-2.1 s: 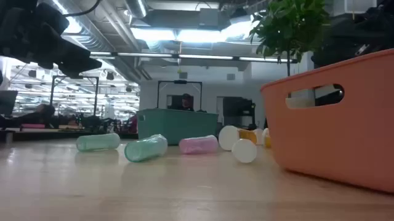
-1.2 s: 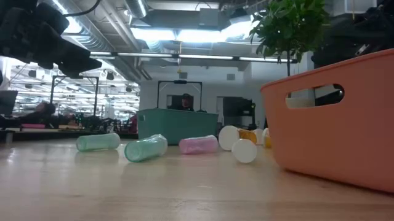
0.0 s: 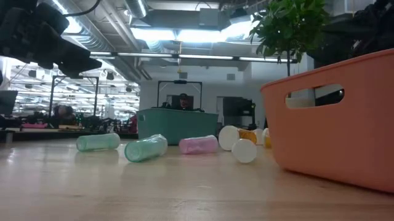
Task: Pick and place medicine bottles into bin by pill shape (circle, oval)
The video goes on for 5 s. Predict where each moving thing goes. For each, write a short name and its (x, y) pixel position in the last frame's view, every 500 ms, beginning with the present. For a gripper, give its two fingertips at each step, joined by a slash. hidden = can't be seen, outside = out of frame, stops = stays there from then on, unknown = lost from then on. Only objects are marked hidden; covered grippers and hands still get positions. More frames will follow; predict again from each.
robot's left gripper: (101, 66)/(91, 58) (101, 66)/(91, 58) (101, 66)/(91, 58) (101, 66)/(91, 58) (101, 66)/(91, 58) (102, 67)/(93, 59) (103, 63)/(94, 55) (103, 64)/(93, 57) (105, 53)/(95, 52) stops
robot's right gripper: (321, 23)/(308, 46) (323, 5)/(309, 32) outside/(323, 3) (315, 13)/(302, 44) (307, 4)/(298, 31) (312, 39)/(310, 60) (316, 78)/(328, 89) (318, 109)/(337, 112) (330, 121)/(349, 117) (334, 140)/(352, 134) (334, 144)/(353, 138)

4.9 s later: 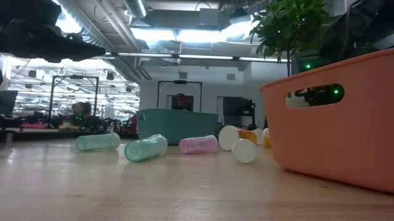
amber pill bottle with white cap: hidden hidden hidden (213, 47) (191, 66) (180, 75) (178, 90) hidden hidden hidden hidden
robot's right gripper: (334, 144)/(353, 137) (334, 143)/(348, 138) (305, 120)/(317, 118) (202, 44)/(210, 54) (175, 77)/(185, 81) (175, 67)/(185, 71) (174, 67)/(188, 73) (226, 80)/(238, 84) (257, 106)/(248, 104) (254, 131)/(242, 125) (250, 147)/(243, 140)

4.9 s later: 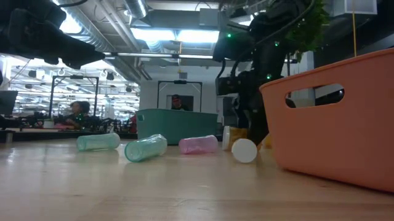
amber pill bottle with white cap: (242, 139) (222, 124) (209, 97) (195, 71) (192, 66) hidden hidden hidden hidden hidden hidden
robot's left gripper: (104, 57)/(96, 52) (104, 59)/(95, 53) (104, 59)/(95, 53) (104, 59)/(95, 53) (104, 65)/(95, 58) (112, 77)/(104, 71) (116, 86)/(108, 80) (113, 95)/(105, 88) (116, 99)/(108, 92) stops
robot's right gripper: (250, 147)/(243, 140) (222, 127)/(223, 123) (188, 68)/(194, 64) (186, 68)/(197, 66) (185, 66)/(196, 66) (181, 70)/(195, 73) (184, 66)/(198, 70) (255, 60)/(263, 57) (294, 78)/(298, 73) (292, 119)/(298, 114) (281, 114)/(287, 113)

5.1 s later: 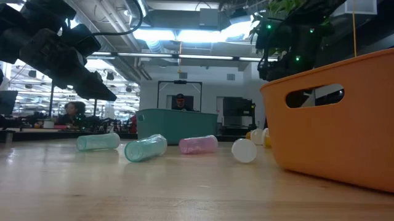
amber pill bottle with white cap: (272, 138) (270, 138) (272, 138) (261, 128) (234, 102) (215, 55) (181, 63) (179, 63) (181, 76) hidden hidden
robot's right gripper: (281, 115)/(287, 115) (276, 131)/(283, 131) (274, 134)/(283, 134) (277, 135)/(286, 134) (230, 93)/(236, 100) (211, 47)/(216, 55) (178, 56)/(185, 63) (175, 56)/(184, 62) (177, 58)/(187, 65) (177, 66)/(189, 73) (214, 90)/(228, 90)

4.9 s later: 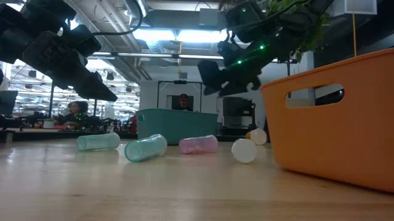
robot's right gripper: (207, 89)/(221, 90) (229, 104)/(244, 103) (234, 100)/(248, 99) (245, 113)/(260, 111) (242, 120)/(257, 118) (248, 127)/(263, 123) (250, 138)/(265, 134) (249, 138)/(261, 134) (246, 117)/(258, 114) (193, 68)/(202, 71) (189, 60)/(197, 64)

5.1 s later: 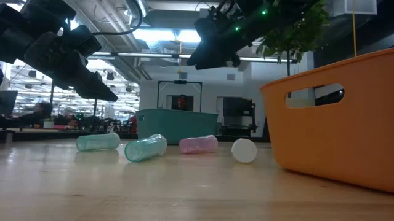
robot's left gripper: (118, 99)/(111, 93) (118, 99)/(111, 93) (118, 99)/(111, 93) (118, 99)/(110, 93) (118, 99)/(110, 93) (128, 81)/(122, 72) (134, 87)/(129, 80) stops
robot's right gripper: (189, 59)/(197, 63) (198, 54)/(198, 67) (258, 74)/(252, 86) (326, 19)/(312, 38) (387, 39)/(385, 50) outside outside outside outside outside (336, 42)/(339, 48)

